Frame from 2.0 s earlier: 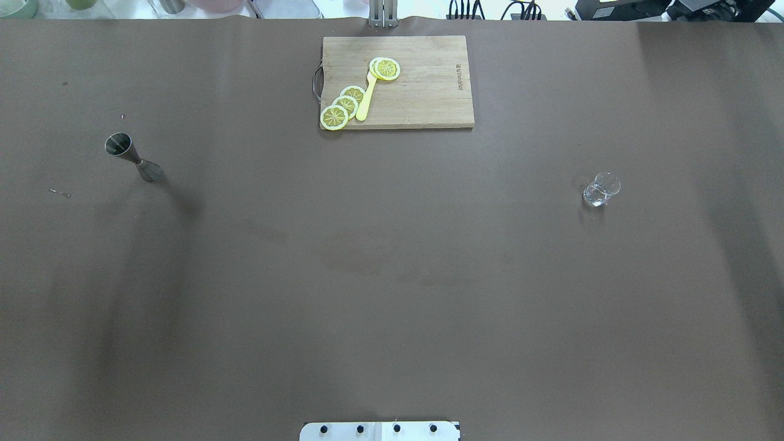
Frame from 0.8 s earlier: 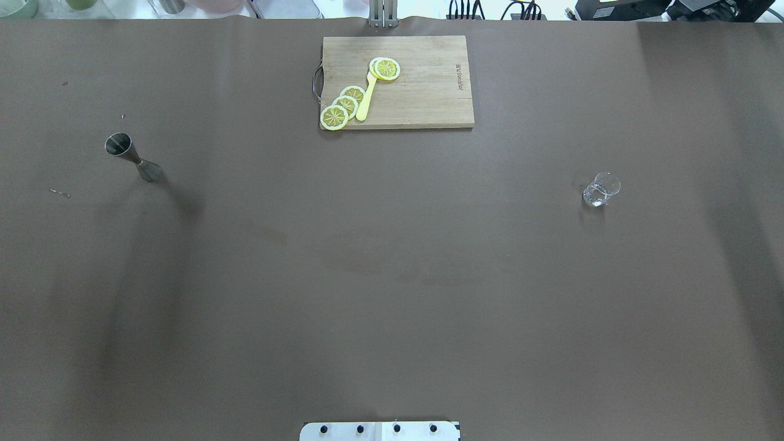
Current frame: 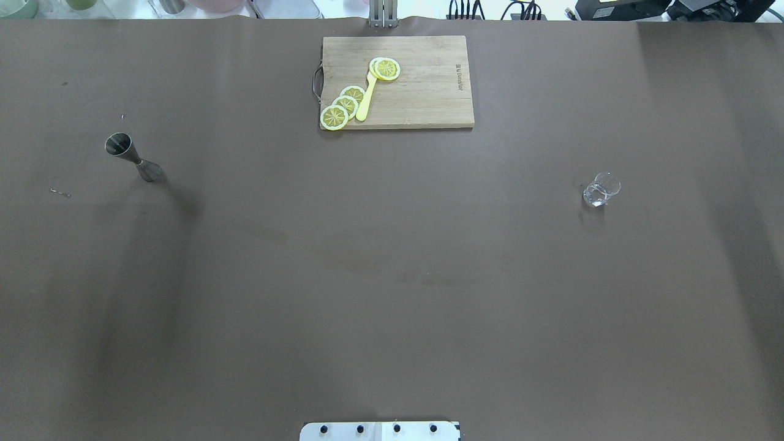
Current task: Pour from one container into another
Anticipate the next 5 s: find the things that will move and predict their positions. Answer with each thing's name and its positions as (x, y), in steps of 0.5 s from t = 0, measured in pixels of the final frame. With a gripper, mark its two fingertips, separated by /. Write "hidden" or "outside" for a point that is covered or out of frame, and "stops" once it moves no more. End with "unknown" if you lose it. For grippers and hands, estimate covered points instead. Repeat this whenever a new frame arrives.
robot's left gripper: outside outside outside outside outside outside/(5, 125) outside/(46, 120) (29, 165)/(87, 147) (42, 178)/(101, 159) (61, 211)/(118, 195) (72, 221)/(127, 211)
robot's right gripper: outside outside outside outside outside (780, 201)/outside (769, 188)/outside (743, 154)/(770, 139) (704, 144)/(738, 129) (648, 147)/(684, 131) (641, 180)/(670, 156)

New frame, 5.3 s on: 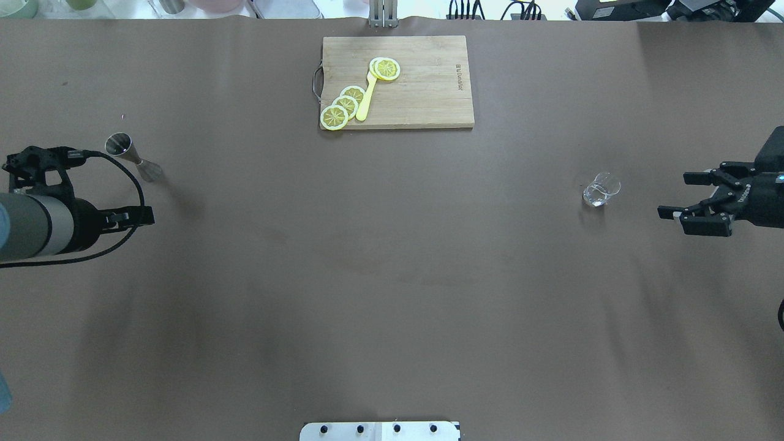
robot's left gripper: (94, 227)/(147, 219) (120, 241)/(170, 232) (85, 224)/(138, 214) (73, 201)/(127, 191) (95, 184)/(146, 174) (95, 186)/(143, 174) (101, 188)/(149, 176) (116, 192)/(161, 180) (109, 191)/(154, 178) (108, 178)/(152, 164) (108, 175)/(152, 161)
robot's right gripper: (654, 209)/(678, 178) (661, 223)/(681, 187) (639, 219)/(653, 183) (632, 223)/(642, 186) (624, 220)/(632, 182) (612, 212)/(620, 175) (605, 209)/(613, 172) (599, 205)/(607, 168) (597, 204)/(606, 169) (592, 208)/(601, 174) (590, 211)/(599, 176)

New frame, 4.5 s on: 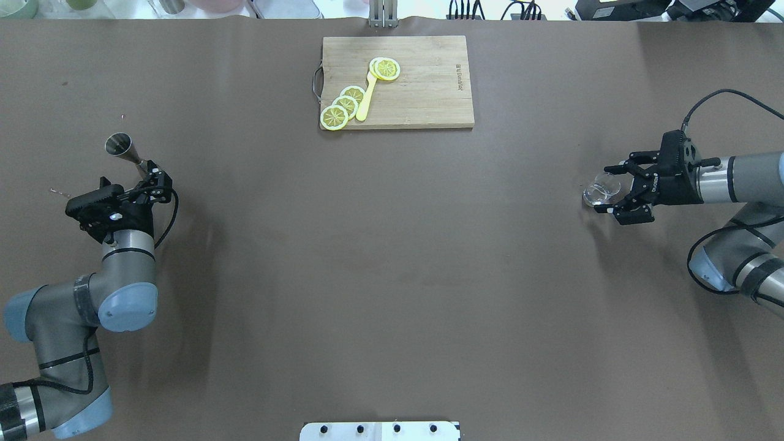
steel jigger: (134, 158) (134, 158) (134, 158) (134, 158) (134, 158) (134, 158) (134, 158) (134, 158) (134, 158) (133, 157) (128, 143)
small clear glass cup: (601, 190) (601, 190) (601, 190) (601, 190) (601, 190) (601, 190) (601, 190) (601, 190) (600, 188) (599, 177) (589, 159)
robot's left gripper: (108, 179)/(151, 164) (108, 175)/(152, 161) (110, 168)/(154, 154) (116, 163)/(154, 150) (117, 154)/(147, 144) (116, 153)/(145, 143) (120, 153)/(149, 143) (119, 152)/(147, 143) (121, 152)/(147, 143) (123, 150)/(143, 144) (124, 141)/(134, 138)
robot's right gripper: (592, 208)/(602, 174) (590, 211)/(599, 176) (588, 213)/(597, 179) (587, 212)/(596, 180) (584, 209)/(592, 180) (583, 208)/(590, 182) (584, 207)/(590, 185) (584, 205)/(589, 186) (584, 203)/(589, 184) (582, 192)/(588, 173) (570, 177)/(576, 158)

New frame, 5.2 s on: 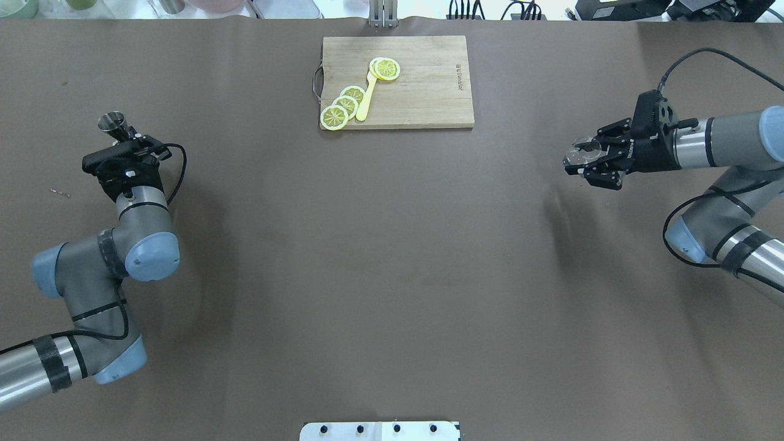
steel jigger: (125, 135) (115, 103) (135, 77) (167, 57) (201, 62) (240, 69) (284, 85) (324, 103) (349, 115) (366, 124) (364, 134)
small clear glass cup: (583, 152) (571, 117) (573, 106) (578, 102) (576, 103) (562, 104) (534, 106) (507, 111) (494, 120) (486, 125) (480, 118)
robot's left gripper: (122, 132)/(132, 129) (116, 102)/(126, 99) (135, 69)/(145, 66) (174, 57)/(184, 55) (208, 68)/(218, 66) (241, 70)/(252, 71) (290, 96)/(300, 98) (330, 112)/(339, 116) (362, 128)/(370, 134) (369, 132)/(376, 139) (371, 139)/(377, 147)
robot's right gripper: (564, 170)/(570, 151) (551, 139)/(558, 120) (555, 124)/(563, 104) (559, 122)/(567, 102) (557, 125)/(564, 104) (545, 127)/(550, 106) (520, 127)/(525, 105) (483, 136)/(488, 114) (469, 152)/(473, 126) (475, 154)/(476, 126) (471, 146)/(471, 118)

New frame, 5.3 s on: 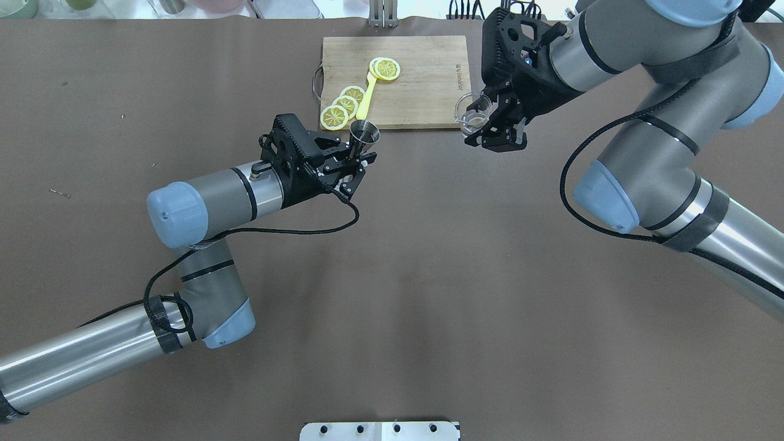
steel jigger: (363, 141) (376, 156) (386, 169) (388, 181) (389, 194) (391, 208) (391, 206) stops
small clear glass cup: (474, 114) (494, 111) (507, 110) (496, 118) (476, 130) (455, 143) (456, 153) (457, 163) (452, 172) (448, 179) (441, 178)
robot's left gripper: (370, 148)/(375, 156) (384, 165)/(389, 173) (394, 174)/(400, 182) (398, 190)/(404, 198) (398, 211)/(404, 219) (401, 213)/(407, 221) (400, 206)/(406, 215) stops
robot's right gripper: (468, 144)/(469, 116) (492, 140)/(493, 112) (498, 141)/(500, 114) (491, 142)/(493, 116) (464, 150)/(466, 122) (457, 168)/(451, 140) (464, 185)/(457, 155) (464, 190)/(457, 161) (462, 198)/(457, 168) (461, 205)/(456, 176) (457, 203)/(453, 174)

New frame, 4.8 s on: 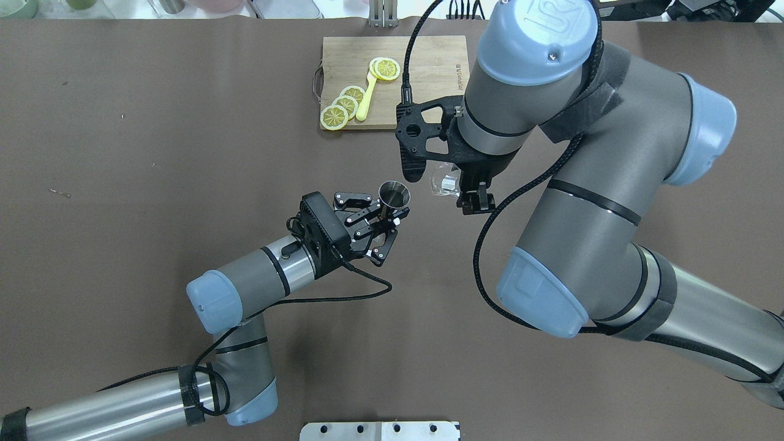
small clear glass cup: (447, 181) (435, 175) (429, 173) (425, 176) (421, 185) (416, 192) (411, 196) (405, 196) (404, 196) hidden hidden
robot's right gripper: (461, 205)/(456, 176) (451, 197)/(447, 169) (448, 192)/(444, 164) (446, 195)/(443, 166) (444, 205)/(439, 176) (443, 210)/(437, 182) (446, 216)/(439, 187) (449, 214)/(441, 186) (447, 214)/(439, 185) (445, 213)/(435, 185) (433, 208)/(423, 181)

